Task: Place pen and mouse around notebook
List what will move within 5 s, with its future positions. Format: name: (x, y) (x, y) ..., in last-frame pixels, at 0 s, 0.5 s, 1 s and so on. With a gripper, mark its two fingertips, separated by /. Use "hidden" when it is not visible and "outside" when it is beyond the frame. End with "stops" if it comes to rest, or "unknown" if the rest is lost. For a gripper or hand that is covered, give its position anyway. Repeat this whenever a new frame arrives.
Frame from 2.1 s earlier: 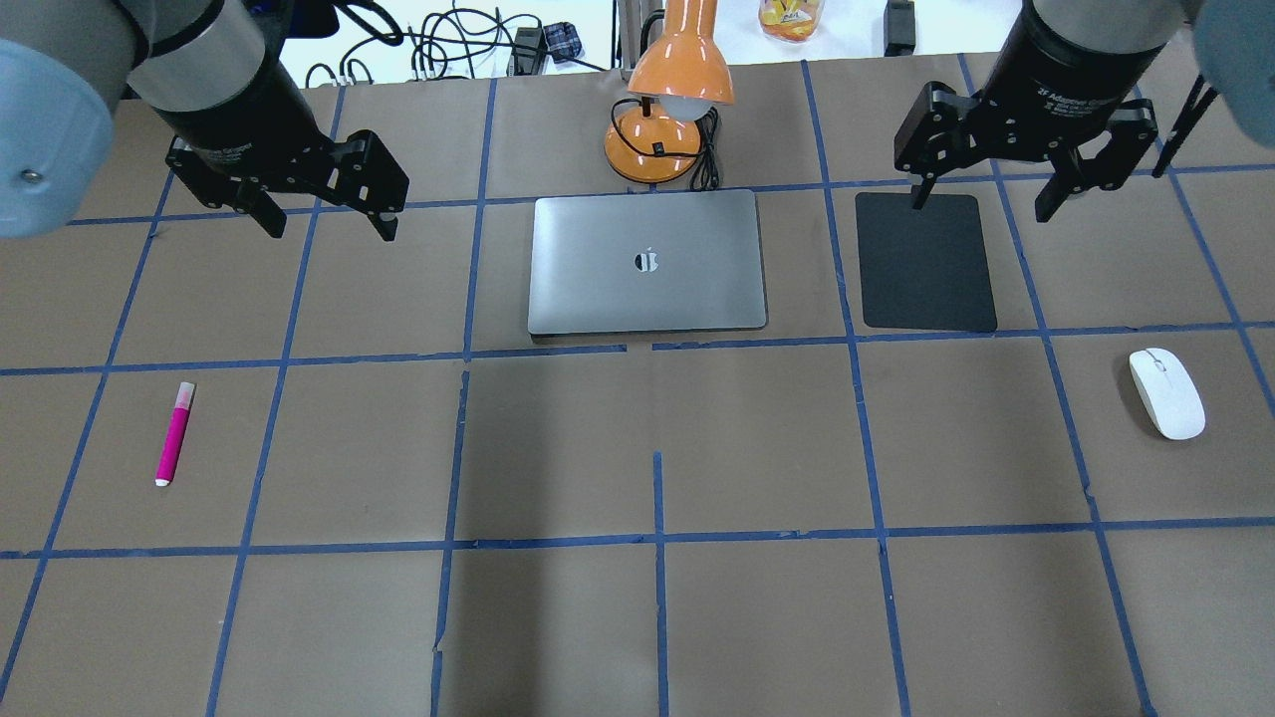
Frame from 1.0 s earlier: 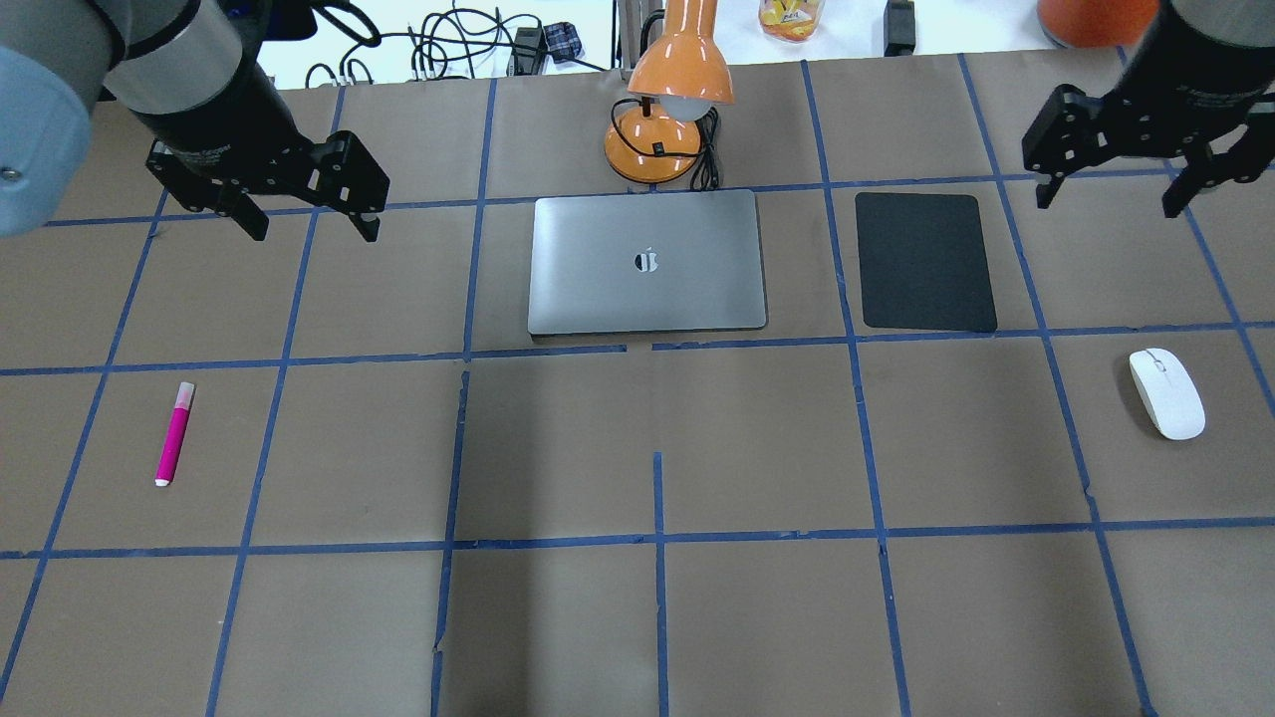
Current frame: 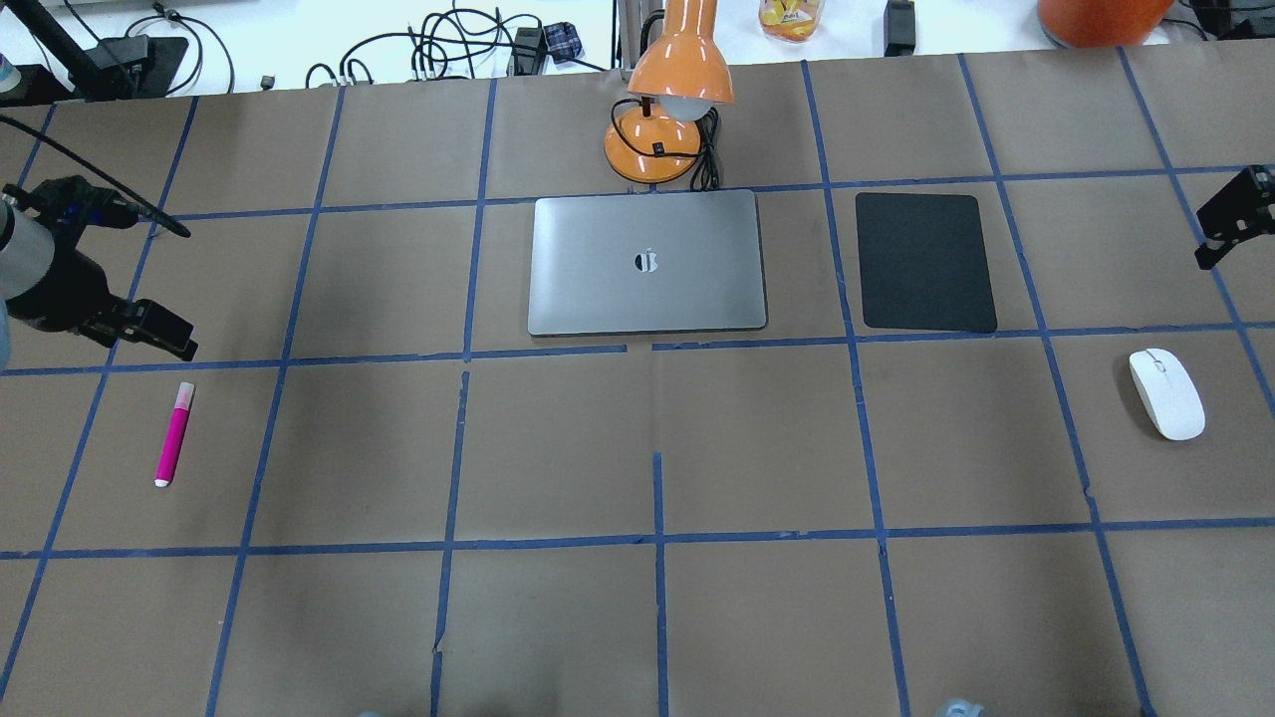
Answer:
pink marker pen: (175, 434) (175, 434) (175, 434) (177, 434) (195, 430) (219, 425) (352, 396) (523, 382) (604, 401) (645, 414) (660, 423)
white computer mouse: (1167, 392) (1167, 392) (1167, 392) (1167, 392) (1167, 392) (1168, 392) (1169, 394) (1169, 394) (1171, 393) (1174, 391) (1135, 356)
robot's left gripper: (122, 337)/(195, 348) (148, 389)/(212, 400) (159, 401)/(214, 410) (182, 415)/(200, 418) (184, 418)/(196, 419) (219, 410)/(232, 409) (345, 384)/(357, 377) (506, 377)/(514, 366) (594, 415)/(597, 403) (627, 423)/(628, 410) (645, 430)/(647, 417)
robot's right gripper: (1202, 261)/outside (1175, 307)/(1263, 306) (1169, 346)/(1252, 349) (1148, 373)/(1225, 379) (1141, 378)/(1216, 383) (1133, 382)/(1207, 384) (1134, 385)/(1199, 387) (1133, 387)/(1197, 390) (1136, 389)/(1191, 392) (1143, 386)/(1191, 388) (1142, 359)/(1191, 359)

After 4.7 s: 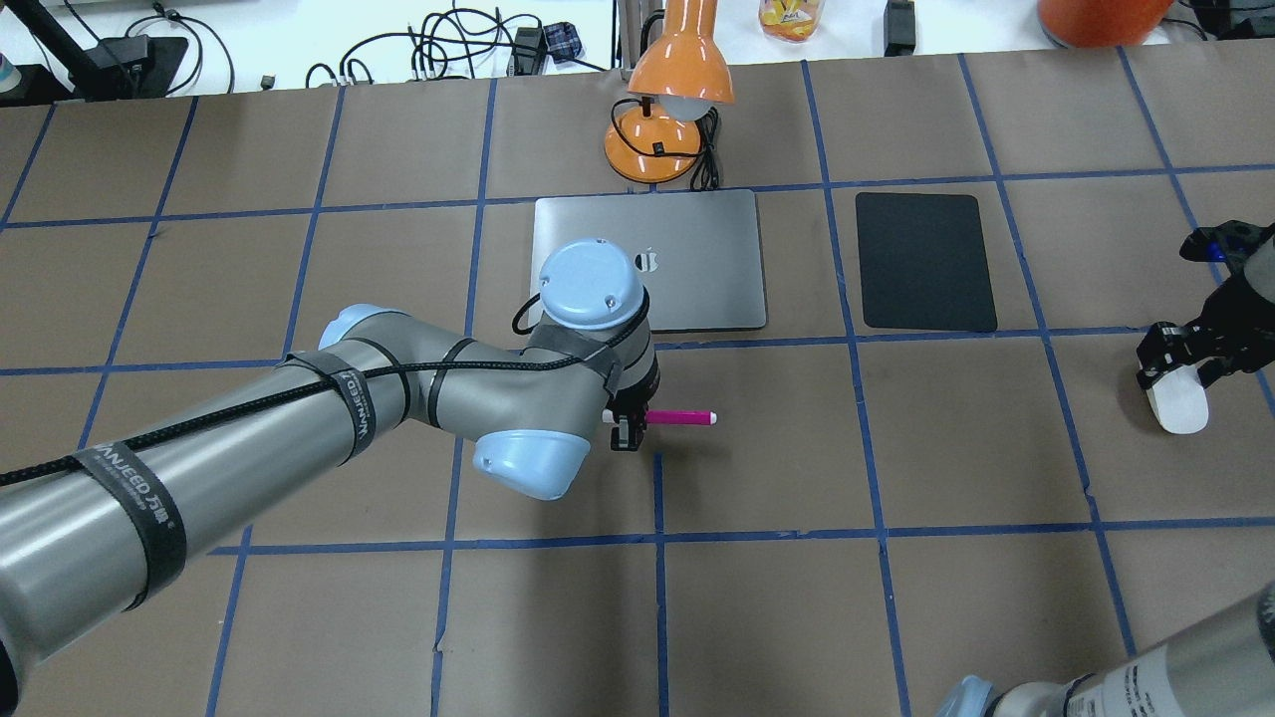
white computer mouse: (1175, 390) (1114, 338) (1052, 285) (994, 243) (944, 236) (924, 237) stops
robot's left gripper: (637, 424)/(638, 411) (643, 439)/(646, 417) (615, 432)/(639, 368) (504, 366)/(565, 305) (380, 289)/(473, 250) (346, 263)/(445, 250) (331, 270)/(430, 263) (328, 273)/(428, 265) (327, 274)/(427, 266) (326, 279)/(426, 270) (318, 271)/(418, 262)
robot's right gripper: (1145, 382)/(1194, 384) (1120, 337)/(1169, 334) (1030, 272)/(1077, 270) (960, 228)/(1005, 229) (908, 219)/(951, 224) (900, 229)/(943, 235) (896, 230)/(949, 238) (902, 209)/(973, 219) (923, 206)/(1015, 215) (901, 236)/(1004, 244) (905, 271)/(1009, 279)

